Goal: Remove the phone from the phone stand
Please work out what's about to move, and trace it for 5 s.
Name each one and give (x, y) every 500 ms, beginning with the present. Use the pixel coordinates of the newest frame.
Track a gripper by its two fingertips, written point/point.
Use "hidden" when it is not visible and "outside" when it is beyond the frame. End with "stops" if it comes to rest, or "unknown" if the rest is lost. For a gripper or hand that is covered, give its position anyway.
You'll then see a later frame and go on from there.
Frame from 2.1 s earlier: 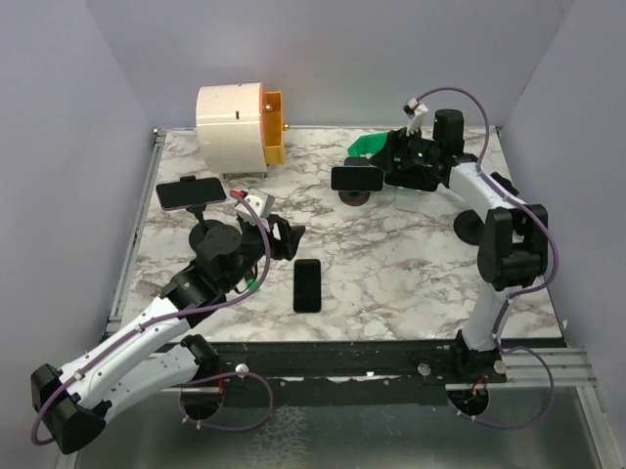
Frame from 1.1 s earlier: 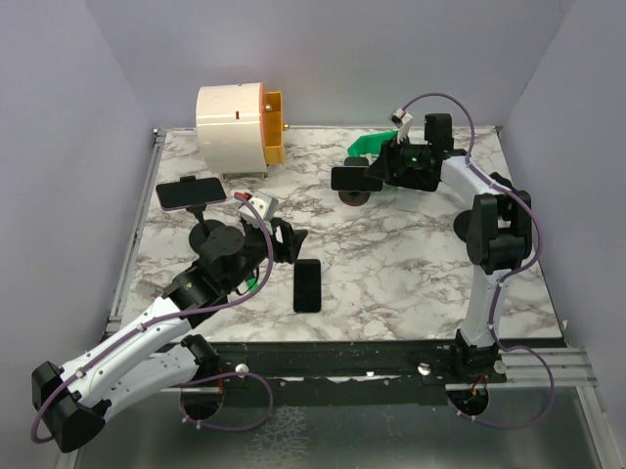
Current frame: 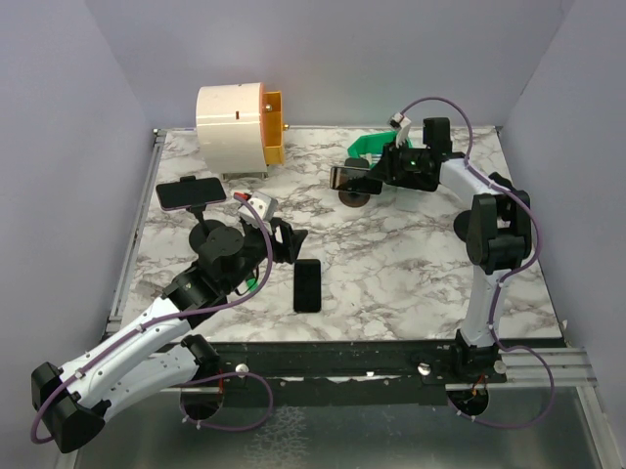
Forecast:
black phone: (356, 180) (353, 182) (354, 183) (361, 182) (359, 178) (359, 179) (363, 183) (367, 182) (372, 169) (372, 177) (382, 182)
dark phone stand with round brown-rimmed base: (355, 186) (354, 188) (357, 188) (365, 187) (368, 187) (367, 189) (366, 193) stops
robot's left gripper: (283, 219)/(306, 230) (282, 219)/(306, 230) (282, 219)/(306, 230) (282, 219)/(306, 230) (282, 219)/(306, 230) (282, 219)/(306, 230) (282, 219)/(306, 230) (282, 219)/(306, 230) (283, 219)/(306, 231) (303, 205)/(324, 219) (339, 177)/(353, 193)
robot's right gripper: (366, 176)/(371, 172) (364, 182)/(366, 180) (364, 182)/(365, 181) (373, 180)/(374, 180) (370, 175)/(371, 175) (371, 179)/(372, 179) (375, 182)/(376, 181) (378, 183)/(380, 182) (386, 170)/(387, 169) (394, 183)/(395, 182) (406, 192)/(405, 189)

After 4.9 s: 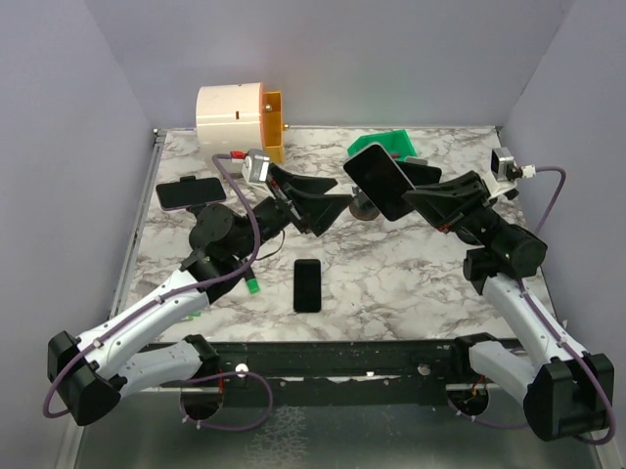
black phone: (381, 182) (383, 187) (383, 183) (379, 181) (378, 183) (373, 189) (364, 201) (359, 243) (358, 263) (360, 258) (361, 253)
robot's left gripper: (337, 180)/(352, 195) (358, 165)/(368, 184) (366, 167)/(371, 178) (372, 172)/(376, 180) (374, 175)/(374, 176) (374, 178)/(374, 179) (365, 188)/(365, 189) (358, 240)/(358, 242) (360, 257)/(360, 258) (361, 251)/(361, 252) (362, 243)/(362, 244)
robot's right gripper: (405, 191)/(404, 188) (408, 197)/(407, 194) (408, 193)/(406, 190) (402, 190)/(401, 188) (401, 191)/(400, 189) (402, 200)/(396, 182) (395, 195)/(400, 174) (389, 254)/(392, 221) (379, 276)/(374, 246) (374, 273)/(370, 248) (367, 261)/(366, 246)

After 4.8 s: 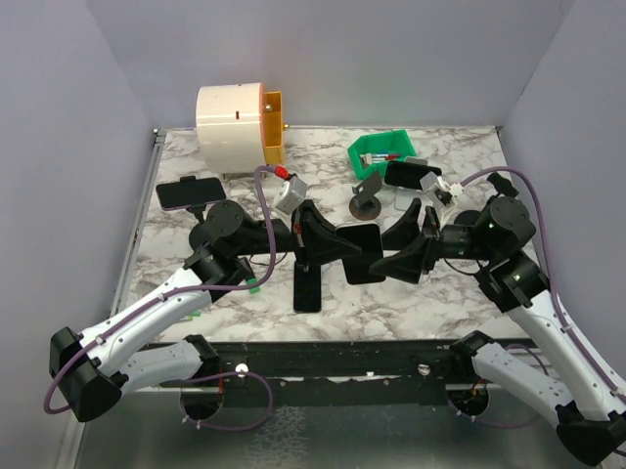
black phone: (361, 254) (361, 251) (368, 244) (375, 237) (358, 261) (345, 271) (340, 277) (337, 282) stops
robot's left gripper: (362, 245)/(362, 247) (362, 243)/(362, 244) (359, 235)/(361, 251) (322, 208)/(342, 241) (285, 193)/(318, 217) (280, 208)/(313, 231) stops
robot's right gripper: (370, 267)/(368, 247) (366, 258)/(365, 249) (365, 262)/(365, 259) (377, 247)/(378, 245) (358, 263)/(360, 263) (345, 274)/(347, 274) (341, 280)/(342, 281) (337, 285)/(338, 286) (335, 285)/(341, 289) (339, 284)/(351, 288) (347, 283)/(359, 286)

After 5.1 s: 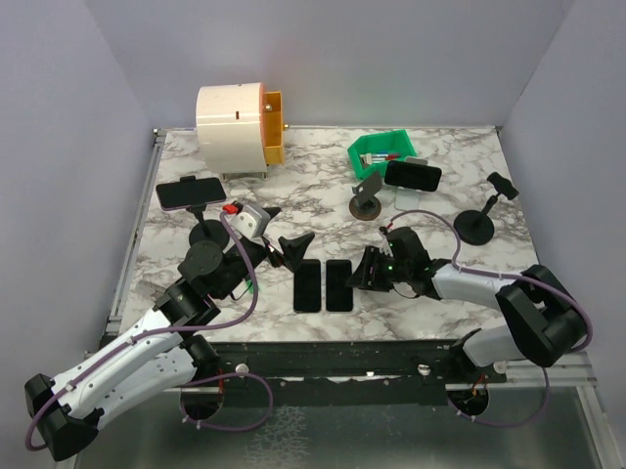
dark phone stand with round brown-rimmed base: (367, 196) (367, 196) (367, 196) (367, 196) (367, 196) (367, 196) (367, 196) (367, 196) (375, 202) (415, 231) (446, 249)
robot's left gripper: (282, 209)/(314, 233) (283, 209)/(315, 234) (284, 210)/(315, 234) (284, 210)/(316, 234) (284, 210)/(316, 234) (285, 210)/(316, 235) (285, 210)/(316, 235) (285, 211)/(316, 236) (285, 211)/(317, 236) (289, 213)/(319, 240) (292, 216)/(321, 244)
robot's right gripper: (347, 283)/(358, 286) (342, 284)/(350, 287) (336, 284)/(344, 286) (340, 233)/(355, 234) (377, 195)/(392, 201) (374, 181)/(389, 187) (370, 180)/(383, 185) (371, 183)/(377, 185) (372, 185)/(372, 185) (426, 201)/(427, 202) (458, 236)/(459, 236)

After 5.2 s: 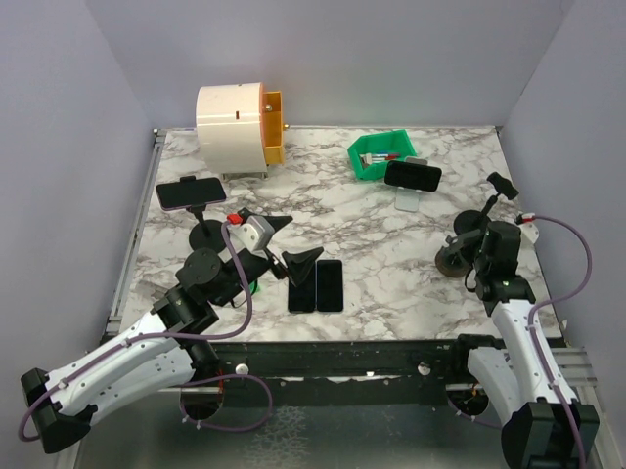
robot's left gripper: (294, 218)/(323, 247) (297, 221)/(325, 251) (298, 222)/(326, 253) (301, 224)/(328, 255) (303, 225)/(330, 256) (300, 224)/(327, 256) (301, 226)/(328, 259) (303, 228)/(330, 262) stops
robot's right gripper: (469, 240)/(469, 240) (474, 237)/(479, 244) (484, 229)/(498, 250) (467, 165)/(488, 178) (379, 146)/(404, 145) (417, 142)/(440, 142) (415, 152)/(434, 148) (416, 160)/(435, 156) (417, 167)/(436, 162) (417, 170)/(436, 166) (418, 158)/(438, 154)

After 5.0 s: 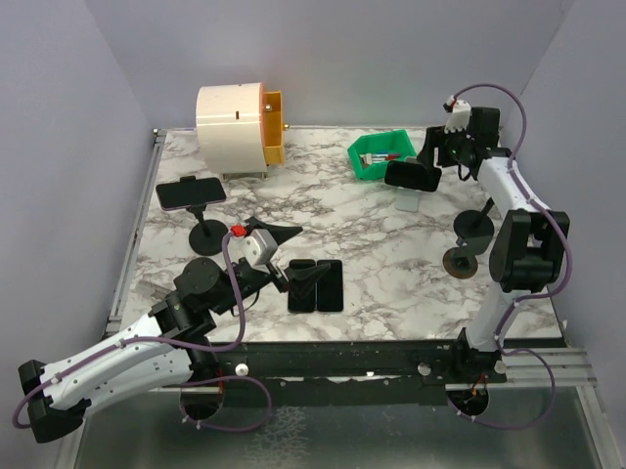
black phone: (413, 176) (413, 176) (411, 177) (409, 179) (407, 181) (405, 186) (394, 196) (370, 207) (344, 207) (335, 208) (335, 209)
silver phone stand: (410, 188) (410, 188) (407, 188) (404, 189) (402, 190) (399, 195) (389, 205) (366, 216) (341, 218) (332, 219) (332, 220)
robot's right gripper: (418, 158)/(438, 155) (409, 159)/(423, 156) (410, 160)/(421, 159) (413, 161)/(417, 160) (414, 168)/(415, 168) (415, 174)/(415, 174) (402, 182)/(402, 182) (377, 192)/(377, 192) (350, 195)/(350, 195) (337, 194)/(337, 194) (335, 197)/(344, 192)

